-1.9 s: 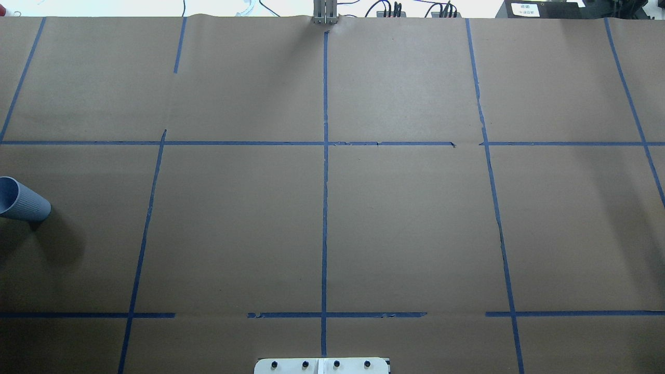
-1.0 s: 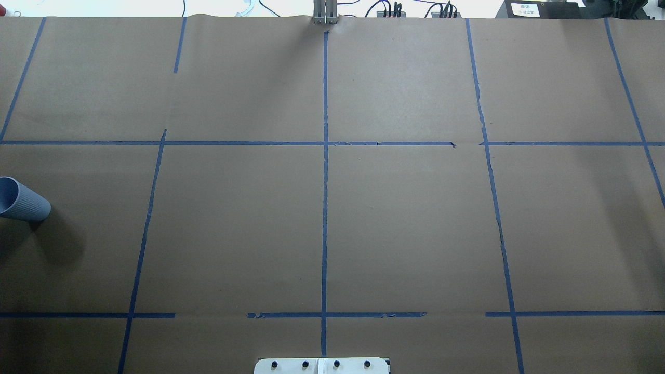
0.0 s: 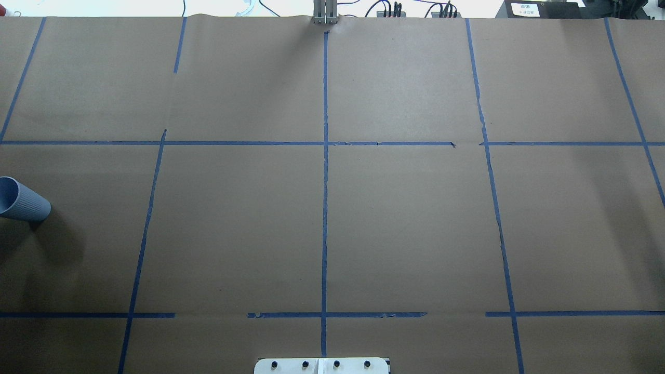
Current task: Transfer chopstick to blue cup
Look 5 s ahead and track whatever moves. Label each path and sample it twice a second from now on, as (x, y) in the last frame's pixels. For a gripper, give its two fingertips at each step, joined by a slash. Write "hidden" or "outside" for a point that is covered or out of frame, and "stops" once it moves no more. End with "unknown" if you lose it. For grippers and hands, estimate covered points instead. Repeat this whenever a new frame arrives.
blue cup: (21, 201) (21, 201) (21, 199) (60, 181) (139, 158) (253, 177) (318, 187) stops
robot's left gripper: outside outside outside/(0, 199) (21, 182)/(23, 182) (147, 159)/(148, 158) (276, 186)/(278, 185) (306, 191)/(308, 191) (304, 186)/(308, 185) (288, 190)/(319, 180) (282, 191)/(321, 178) (280, 191)/(319, 178)

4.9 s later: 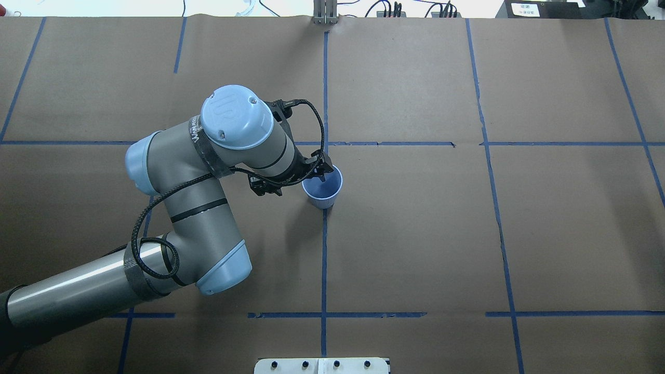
pink chopstick: hidden hidden hidden hidden hidden hidden hidden (557, 88) (431, 114) (356, 133) (338, 144)
robot's left gripper: (280, 191)/(320, 178) (270, 193)/(310, 180) (230, 170)/(271, 154) (218, 167)/(259, 150) (214, 170)/(255, 154) (214, 170)/(255, 154) (188, 162)/(230, 144) (114, 169)/(158, 158) (81, 175)/(127, 166) stops
robot's right gripper: outside outside outside outside outside outside outside (622, 40)/(624, 40) (424, 68)/(428, 68) (354, 97)/(359, 97) (344, 109)/(349, 109)

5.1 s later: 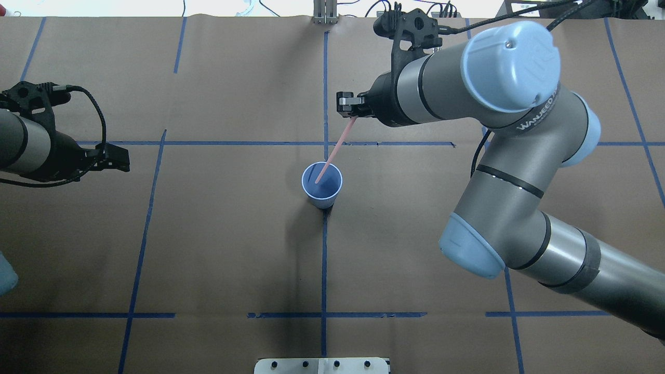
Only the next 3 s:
pink chopstick: (337, 148) (336, 163) stops
robot's left gripper: (79, 176)/(125, 167) (77, 175)/(123, 167) (26, 177)/(74, 179) outside outside outside outside
robot's right gripper: (343, 114)/(347, 114) (335, 123)/(353, 123) (430, 95)/(469, 94) (600, 81)/(635, 71) outside outside outside

